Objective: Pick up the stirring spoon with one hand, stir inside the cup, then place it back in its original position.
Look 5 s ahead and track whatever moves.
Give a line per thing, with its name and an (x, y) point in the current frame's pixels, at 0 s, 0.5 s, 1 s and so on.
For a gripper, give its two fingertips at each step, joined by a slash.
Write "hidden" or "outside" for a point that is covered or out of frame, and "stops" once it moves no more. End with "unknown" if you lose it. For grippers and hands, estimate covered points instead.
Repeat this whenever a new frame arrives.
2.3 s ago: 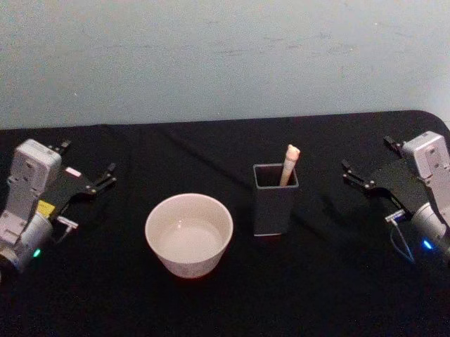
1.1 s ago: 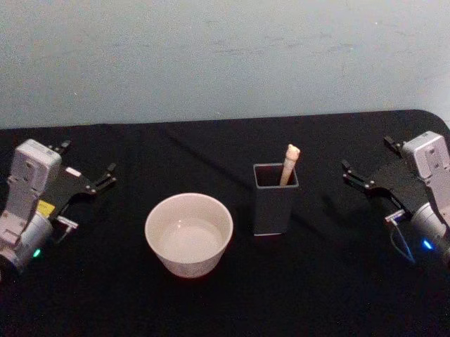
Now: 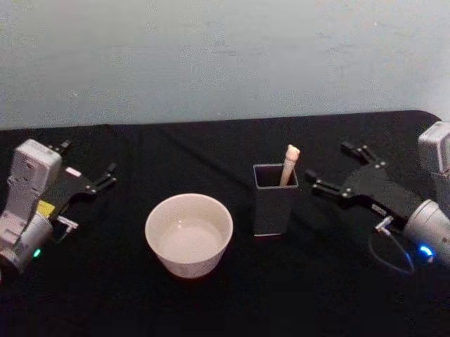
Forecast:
metal spoon with beige handle: (281, 190) (281, 190) (281, 190) (281, 190) (281, 190) (281, 190) (282, 190) (283, 190) (283, 190) (282, 186) (285, 170)
robot's right gripper: (310, 173)/(344, 147) (280, 178)/(311, 152) (273, 164)/(305, 143) (271, 163)/(302, 144) (272, 164)/(303, 144) (273, 163)/(302, 145) (279, 158)/(295, 149) (285, 156)/(292, 152) (285, 156)/(292, 152) (284, 152)/(291, 148) (290, 135)/(297, 131)

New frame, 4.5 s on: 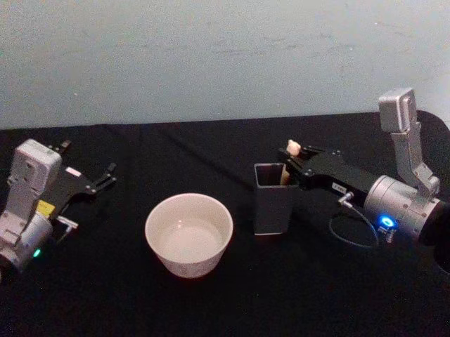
metal spoon with beige handle: (282, 186) (285, 170) (283, 140) (274, 118) (243, 136) (224, 171) (213, 195) (200, 206) (185, 214) (180, 207) (197, 196)
robot's right gripper: (284, 152)/(291, 148) (290, 135)/(297, 131) (297, 102)/(305, 99) (287, 76)/(294, 72) (248, 98)/(255, 93) (222, 137)/(228, 130) (207, 166)/(213, 158) (192, 190)/(196, 181) (172, 202)/(176, 192) (165, 183)/(170, 174) (188, 167)/(193, 159)

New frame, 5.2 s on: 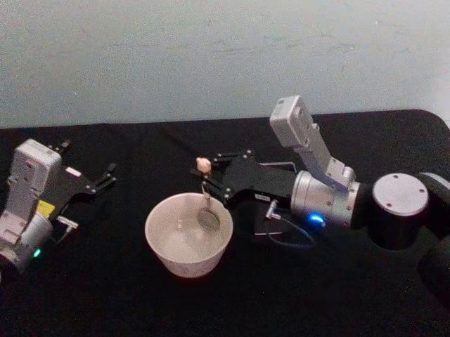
metal spoon with beige handle: (207, 196) (200, 229) (189, 217) (178, 206) (203, 198) (208, 220) (188, 223) (182, 215) (193, 219) (205, 223) (187, 210)
robot's right gripper: (196, 171)/(201, 162) (192, 208)/(196, 198) (167, 208)/(172, 199) (166, 182)/(172, 174) (193, 174)/(198, 165) (203, 196)/(207, 186) (175, 207)/(179, 197) (171, 180)/(177, 171) (198, 175)/(203, 167) (193, 205)/(197, 196) (173, 195)/(178, 186)

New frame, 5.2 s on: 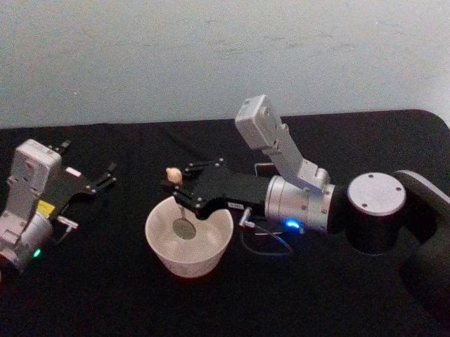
metal spoon with beige handle: (180, 205) (191, 193) (197, 187) (204, 181) (210, 176) (226, 155) (245, 137) (265, 127) (282, 120) (287, 133) (286, 148)
robot's right gripper: (168, 184)/(173, 175) (178, 169)/(184, 160) (184, 172)/(190, 163) (190, 159)/(197, 151) (205, 143)/(211, 137) (224, 120)/(231, 115) (247, 101)/(254, 97) (271, 88)/(277, 85) (290, 82)/(296, 78) (291, 96)/(297, 92) (291, 112)/(297, 108)

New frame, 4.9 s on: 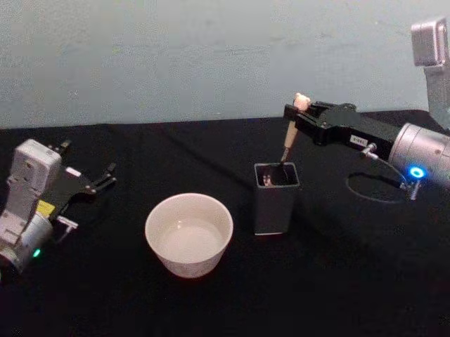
metal spoon with beige handle: (287, 145) (285, 159) (283, 172) (284, 180) (283, 181) (283, 184) (283, 189) stops
robot's right gripper: (291, 109)/(297, 105) (287, 125)/(293, 121) (286, 138)/(292, 135) (286, 146)/(292, 143) (286, 148)/(292, 145) (286, 148)/(293, 144) (279, 150)/(297, 141) (275, 149)/(305, 134) (315, 92)/(356, 78) (333, 135)/(374, 120) (333, 154)/(374, 140)

